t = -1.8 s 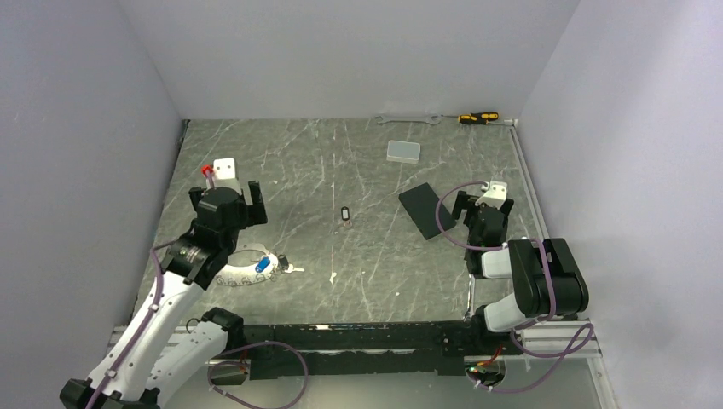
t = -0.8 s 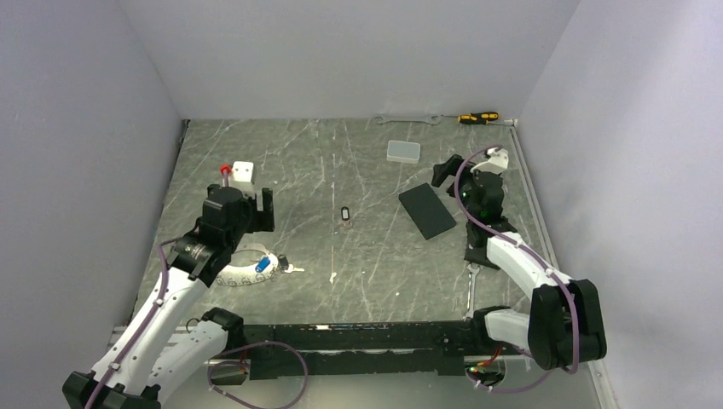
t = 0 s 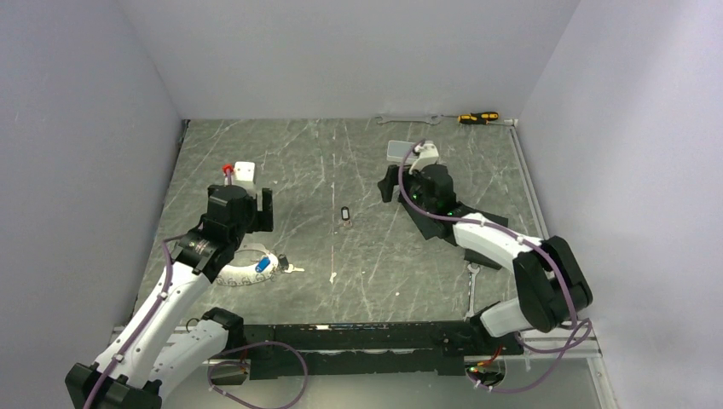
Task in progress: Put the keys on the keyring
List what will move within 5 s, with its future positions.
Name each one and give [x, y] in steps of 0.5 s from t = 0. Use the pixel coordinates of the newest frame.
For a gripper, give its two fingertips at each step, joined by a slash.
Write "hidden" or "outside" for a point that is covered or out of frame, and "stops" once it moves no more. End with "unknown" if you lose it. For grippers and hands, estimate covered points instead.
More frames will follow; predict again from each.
large metal keyring with keys: [247, 266] [247, 266] [247, 266] [247, 266] [247, 266] [247, 266] [247, 266] [251, 264] [259, 260] [269, 255] [285, 247]
robot's left gripper: [233, 208]/[266, 210] [227, 208]/[260, 209] [226, 208]/[259, 208] [225, 208]/[258, 208] [211, 208]/[243, 206] [190, 210]/[221, 202] stops
robot's right gripper: [380, 183]/[406, 179] [345, 200]/[366, 190] [339, 220]/[353, 211] [339, 225]/[348, 218] [318, 236]/[328, 227] [272, 259]/[284, 247] [268, 273]/[278, 262] [269, 267]/[275, 261] [273, 260]/[273, 259] [313, 248]/[313, 248] [331, 242]/[335, 236]

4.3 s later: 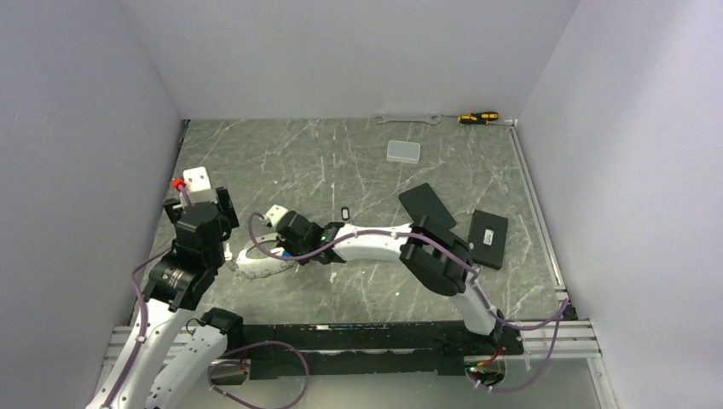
large metal keyring with keys: [263, 258] [279, 250] [295, 243] stops
robot's right gripper: [297, 252]/[297, 252] [331, 239]/[332, 238] [324, 240]/[333, 230] [291, 245]/[300, 235] [292, 255]/[302, 245] [303, 256]/[312, 247] [318, 245]/[327, 239] [315, 249]/[324, 245] [317, 257]/[326, 253] stops

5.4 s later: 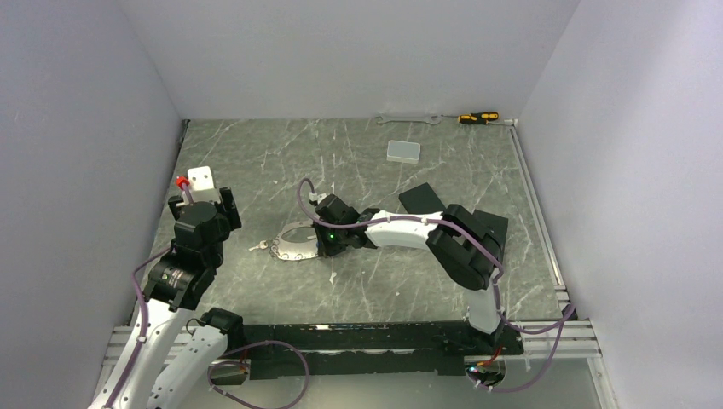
large metal keyring with keys: [297, 242] [301, 242] [311, 239] [329, 237] [335, 244] [334, 243] [321, 246] [315, 248] [317, 252] [320, 260] [324, 262]
robot's left gripper: [197, 207]/[226, 202] [208, 205]/[236, 203] [223, 202]/[249, 204] [255, 201]/[277, 212] [303, 216]/[311, 233] [315, 225]/[318, 242] [314, 228]/[315, 240] [315, 234]/[315, 234] [314, 238]/[314, 238] [317, 241]/[317, 241] [320, 246]/[320, 246]
robot's right gripper: [321, 253]/[321, 253] [324, 243]/[324, 243] [331, 233]/[332, 233] [337, 222]/[338, 222] [336, 221]/[336, 221] [331, 226]/[331, 226] [320, 228]/[320, 228] [315, 231]/[315, 231] [323, 240]/[327, 218] [327, 245]/[330, 225] [324, 250]/[325, 240]

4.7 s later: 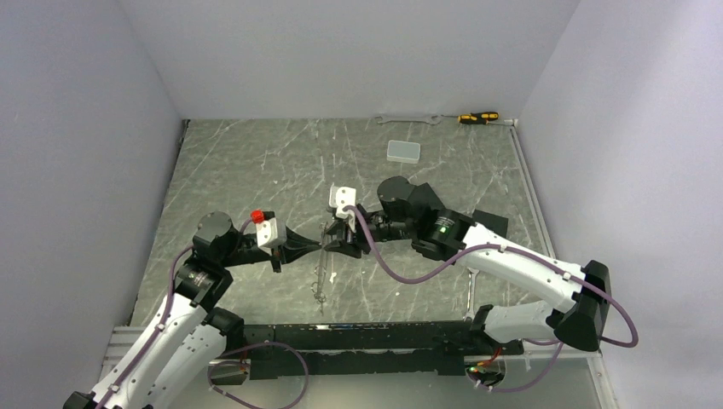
large metal keyring with keys: [323, 263] [324, 260] [325, 260] [326, 259] [330, 252] [334, 254] [333, 244] [325, 224] [312, 222] stops
robot's left gripper: [320, 245]/[320, 245] [319, 246]/[319, 246] [319, 246]/[319, 246] [314, 239]/[318, 256] [315, 238]/[317, 247] [319, 239]/[320, 245] [310, 211]/[314, 216] [300, 205]/[305, 202] [299, 214]/[304, 208] stops
robot's right gripper: [325, 248]/[326, 234] [323, 250]/[324, 243] [322, 246]/[322, 246] [326, 245]/[326, 245] [334, 236]/[334, 236] [333, 240]/[333, 240] [330, 222]/[330, 222] [322, 208]/[322, 208] [313, 211]/[314, 210] [308, 210]/[308, 210] [306, 212]/[306, 212]

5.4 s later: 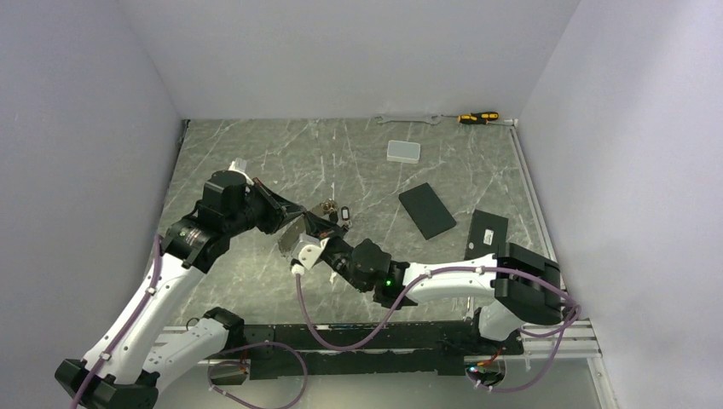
large metal keyring with keys: [306, 225] [307, 224] [312, 217] [309, 232] [312, 238] [315, 243] [318, 243] [319, 243] [321, 244] [317, 248] [315, 249]
robot's left gripper: [303, 209]/[303, 209] [301, 205]/[301, 205] [303, 201]/[303, 201] [305, 210]/[305, 210] [311, 216]/[311, 216] [314, 219]/[314, 219] [316, 220]/[316, 220] stops
robot's right gripper: [304, 214]/[304, 214] [299, 216]/[304, 208] [336, 203]/[348, 188] [355, 186]/[367, 172] [321, 237]/[323, 219] [325, 260]/[322, 243] [323, 238]/[323, 224] [319, 227]/[322, 214] [318, 224]/[319, 217] [317, 228]/[318, 224] [316, 229]/[316, 228]

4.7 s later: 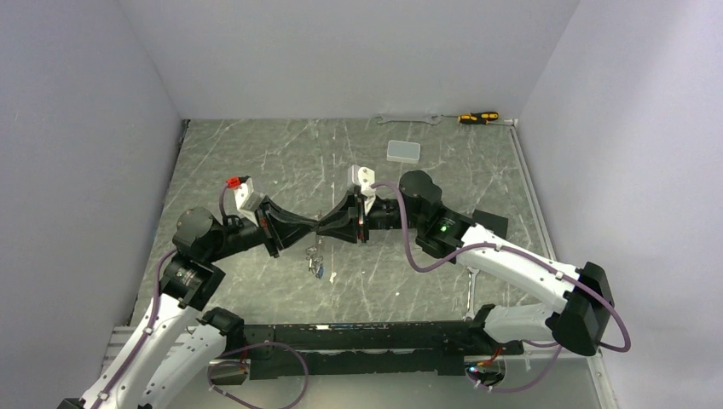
large metal keyring with keys: [315, 249] [315, 249] [316, 248] [325, 258] [330, 266] [328, 265] [327, 263] [327, 263] [327, 262] [327, 257] [322, 252]
robot's left gripper: [317, 224]/[317, 224] [318, 225]/[318, 225] [312, 217]/[320, 237] [311, 231]/[314, 251] [319, 236]/[320, 250] [322, 235]/[323, 249] [323, 236]/[323, 245] [323, 236]/[323, 244] [323, 240]/[323, 241] [323, 239]/[323, 239] [317, 236]/[317, 236]
robot's right gripper: [317, 231]/[317, 224] [316, 229]/[316, 228] [319, 231]/[319, 230] [332, 244]/[332, 244] [331, 249]/[331, 249] [329, 247]/[329, 247] [326, 245]/[326, 245] [325, 243]/[325, 243] [325, 243]/[325, 243] [326, 248]/[324, 232] [336, 217]/[344, 198]

